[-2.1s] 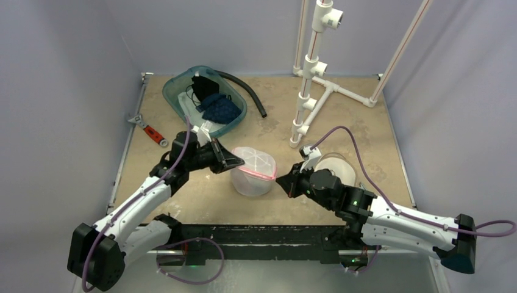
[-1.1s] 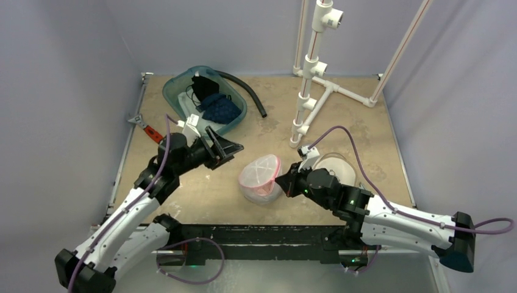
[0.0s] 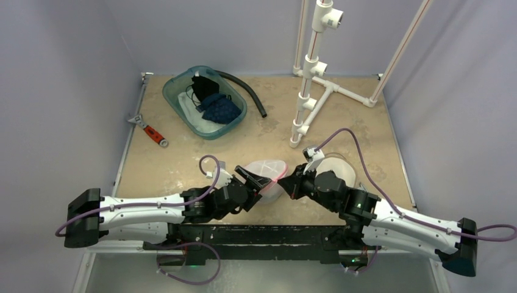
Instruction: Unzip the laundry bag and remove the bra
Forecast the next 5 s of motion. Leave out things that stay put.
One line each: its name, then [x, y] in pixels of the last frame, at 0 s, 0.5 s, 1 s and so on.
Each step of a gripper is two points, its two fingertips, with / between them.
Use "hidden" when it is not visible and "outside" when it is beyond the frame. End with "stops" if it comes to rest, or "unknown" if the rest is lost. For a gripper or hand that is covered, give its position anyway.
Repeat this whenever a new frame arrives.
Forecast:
white mesh laundry bag with pink trim: [265, 180] [267, 180] [267, 176] [256, 174] [251, 173] [258, 169] [260, 170] [260, 173] [258, 178] stops
robot's left gripper: [261, 193]/[269, 179] [258, 179]/[261, 173] [257, 172]/[257, 172] [247, 163]/[248, 162] [245, 161]/[245, 160] [251, 155]/[252, 155] [265, 150]/[265, 149] [265, 161]/[270, 158] [233, 160]/[244, 152] [224, 176]/[234, 162] [254, 191]/[271, 178]
robot's right gripper: [279, 180]/[279, 180] [278, 183]/[278, 183] [279, 184]/[279, 184] [280, 184]/[280, 184] [282, 183]/[282, 183] [287, 180]/[287, 180] [296, 179]/[296, 179] [295, 179]/[295, 179] [288, 180]/[288, 180] [284, 180]/[284, 180] [284, 181]/[284, 181]

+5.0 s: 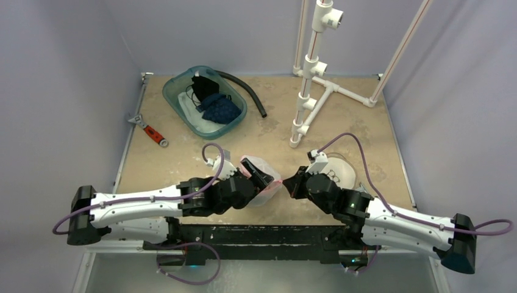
white mesh laundry bag with pink trim: [258, 180] [258, 181] [258, 181] [259, 180] [259, 178] [256, 171] [255, 165] [256, 161] [257, 158] stops
robot's left gripper: [256, 191]/[272, 177] [262, 192]/[278, 178] [272, 195]/[286, 180] [263, 183]/[272, 172] [268, 173]/[269, 172] [262, 160]/[263, 160] [259, 152]/[260, 152] stops
robot's right gripper: [284, 181]/[284, 181] [285, 180]/[285, 180] [286, 181]/[286, 181] [286, 181]/[286, 181] [285, 182]/[285, 182] [284, 180]/[284, 180] [282, 180]/[284, 180] [268, 186]/[275, 180] [268, 184]/[274, 176] [265, 186]/[271, 177] [264, 180]/[268, 170]

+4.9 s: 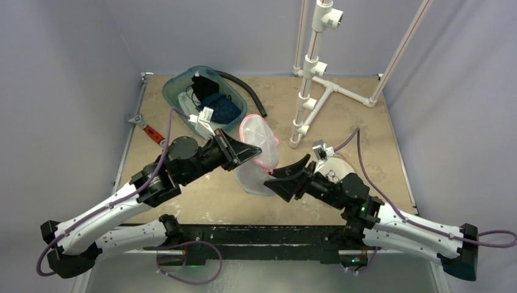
white mesh laundry bag with pink trim: [258, 155] [256, 156] [253, 157] [254, 158] [255, 158] [271, 174] [280, 188] [280, 189] [280, 190] [280, 192] [275, 189]
pale pink bra: hidden hidden hidden hidden [250, 176] [264, 183] [266, 187] [266, 187] [265, 188] [265, 190] [266, 185]
robot's left gripper: [260, 149]/[260, 149] [258, 149]/[258, 149] [256, 150]/[256, 150] [249, 147]/[249, 147] [240, 151]/[241, 151] [237, 161]/[240, 159] [223, 167]/[236, 162] [233, 194]/[248, 190] [246, 200]/[259, 196] [259, 212]/[268, 202] [258, 206]/[258, 206]
robot's right gripper: [264, 181]/[269, 172] [265, 176]/[267, 172] [266, 174]/[266, 174] [271, 165]/[271, 165] [272, 158]/[272, 158] [278, 166]/[278, 166] [282, 179]/[282, 179] [290, 182]/[297, 182] [279, 172]/[291, 170] stops

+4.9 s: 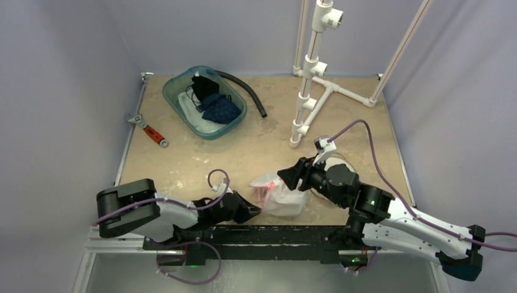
white mesh laundry bag with pink trim: [279, 194] [264, 176] [253, 173] [247, 177] [242, 180] [246, 171] [254, 165] [261, 178] [264, 183] stops
pale pink bra: [265, 193] [269, 162] [256, 168] [245, 176] [236, 183] [232, 175] [231, 167] [239, 172] [241, 176] stops
robot's left gripper: [261, 209]/[261, 209] [253, 159]/[254, 158] [228, 180]/[229, 180] [221, 173]/[222, 173] [222, 173]/[223, 173] [218, 173]/[219, 173] [222, 175]/[223, 175] [220, 179]/[220, 179] [212, 186]/[225, 181] [232, 172]/[249, 170] [228, 171]/[245, 169]
robot's right gripper: [278, 171]/[289, 168] [279, 171]/[289, 167] [271, 174]/[283, 170] [269, 193]/[282, 193] [273, 208]/[284, 212] [272, 194]/[272, 194] [277, 161]/[277, 161] [298, 177]/[298, 177] [298, 185]/[298, 185] stops

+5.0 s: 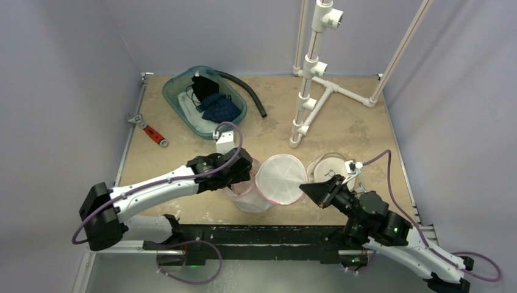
pale pink bra: [243, 176] [244, 177] [244, 169] [245, 166] stops
robot's left gripper: [229, 174]/[246, 171] [238, 174]/[239, 174] [237, 160]/[238, 160] [242, 157]/[243, 157] [234, 166]/[248, 166] [224, 161]/[241, 162] [230, 164]/[247, 166] [235, 166]/[246, 169] [240, 167]/[242, 168] [242, 165]/[243, 165] [247, 159]/[248, 159]

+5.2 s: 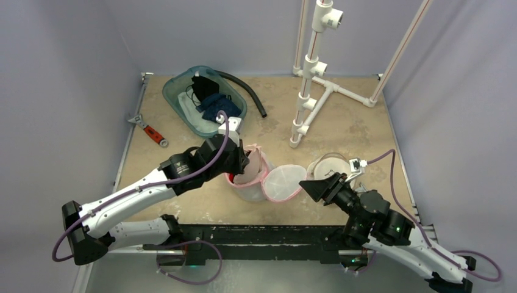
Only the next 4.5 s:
white mesh laundry bag with pink trim: [265, 177] [263, 182] [269, 184] [271, 191] stops
pale pink bra: [249, 165] [250, 169] [259, 173] [267, 181] [267, 168] [263, 144] [236, 123] [228, 115] [214, 111] [200, 101]
robot's left gripper: [248, 160]/[248, 160] [250, 164]/[251, 164] [268, 171]/[269, 172] [279, 162]/[279, 162] [272, 145]/[273, 146] [263, 121]/[264, 122] [230, 94]/[231, 94] [219, 73]/[220, 73] [206, 70]/[207, 69] [185, 58]/[186, 57]
robot's right gripper: [300, 182]/[306, 181] [305, 176]/[313, 176] [290, 176]/[299, 175] [294, 179]/[301, 179] [293, 180]/[301, 179] [294, 175]/[302, 171] [291, 169]/[299, 164] [289, 169]/[297, 164] [286, 170]/[294, 165] [285, 176]/[294, 171]

